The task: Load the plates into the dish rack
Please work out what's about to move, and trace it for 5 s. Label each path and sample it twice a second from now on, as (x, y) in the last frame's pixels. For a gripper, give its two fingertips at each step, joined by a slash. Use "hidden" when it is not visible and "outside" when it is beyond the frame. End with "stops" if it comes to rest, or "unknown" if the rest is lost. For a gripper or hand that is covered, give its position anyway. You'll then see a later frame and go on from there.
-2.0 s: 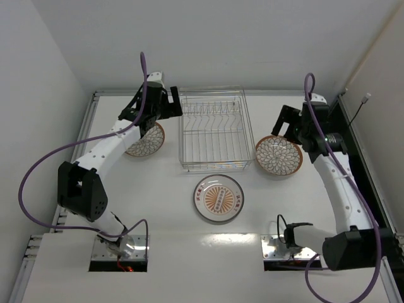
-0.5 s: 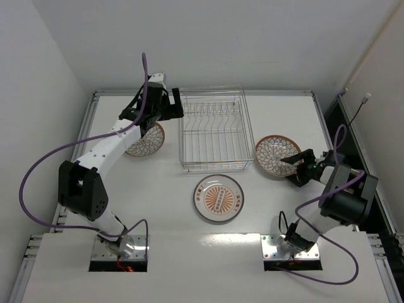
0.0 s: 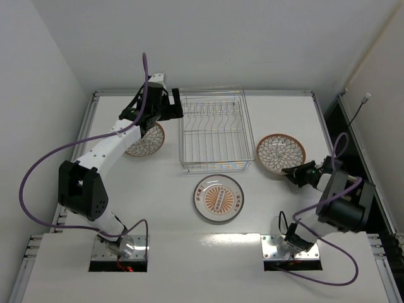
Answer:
brown-rimmed floral plate: (281, 154) (291, 108) (254, 99) (242, 97) hidden hidden hidden hidden hidden hidden (235, 107)
right gripper: (282, 170)/(285, 174) (293, 129)/(295, 133) (257, 115)/(260, 117) (237, 105)/(241, 105) (233, 103)/(237, 103) (234, 102)/(237, 102) (232, 103)/(236, 103) (229, 105)/(234, 105) (224, 109)/(241, 106) (224, 102)/(253, 100) (235, 151)/(262, 152)

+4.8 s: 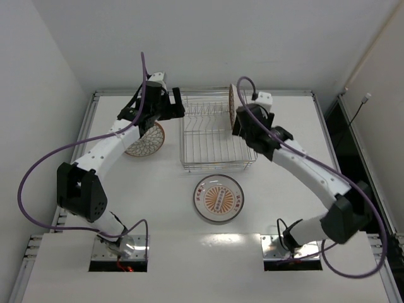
orange sunburst plate: (218, 198) (218, 198) (218, 198) (207, 196) (222, 186) (235, 137) hidden (221, 104) (222, 102) (227, 99) (226, 104)
right gripper: (235, 134)/(266, 132) (236, 178)/(256, 182) (231, 197)/(245, 206) (226, 199)/(229, 202) (242, 187)/(245, 191) (248, 147)/(251, 149) (232, 114)/(236, 114) (223, 105)/(228, 104) (222, 102)/(227, 100) (226, 98)/(231, 97) (226, 103)/(231, 101)

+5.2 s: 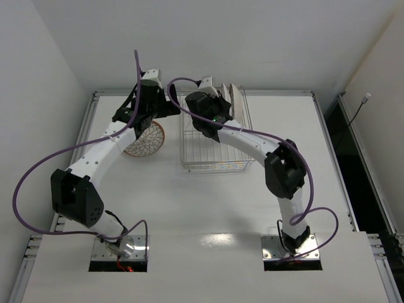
brown-rimmed floral plate: (145, 139) (145, 139) (145, 139) (145, 139) (145, 139) (145, 139) (145, 139) (145, 139) (144, 138) (140, 137) (138, 132)
left gripper: (171, 84)/(140, 86) (169, 83)/(135, 87) (168, 85)/(132, 91) (182, 101)/(156, 101) (182, 101)/(156, 100) (180, 98)/(151, 96) (175, 109)/(147, 104) (173, 130)/(152, 122) (166, 136)/(155, 129) (160, 135)/(155, 131) (153, 125)/(150, 123)
right gripper: (225, 105)/(230, 104) (217, 106)/(238, 101) (217, 109)/(252, 101) (244, 157)/(278, 156) (252, 165)/(286, 164) (254, 170)/(288, 169) (256, 174)/(290, 172) stops

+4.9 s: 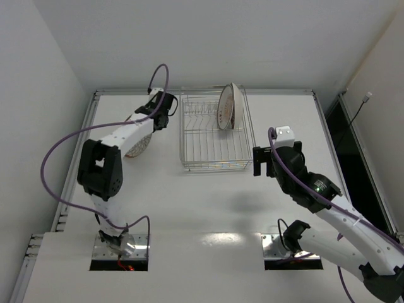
brown-rimmed floral plate: (136, 135) (145, 121) (180, 96) (206, 97) (216, 102) (218, 103) (215, 104) (220, 101) (221, 105) (219, 109) (220, 109)
left gripper: (152, 128)/(148, 125) (158, 116)/(155, 114) (186, 91)/(183, 90) (209, 89)/(205, 88) (219, 93)/(216, 91) (220, 94)/(217, 92) (218, 95)/(215, 93) (221, 91)/(218, 90) (223, 95)/(219, 93) (227, 93)/(211, 93) (235, 90)/(214, 85)

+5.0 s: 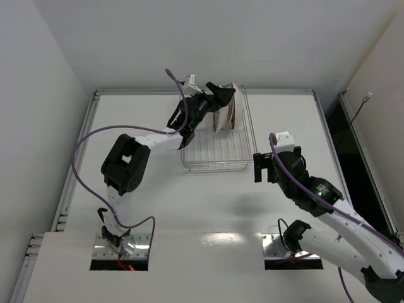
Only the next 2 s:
left gripper: (235, 90)/(215, 85) (231, 95)/(208, 85) (232, 88)/(208, 79) (229, 94)/(207, 83) (227, 102)/(208, 88)

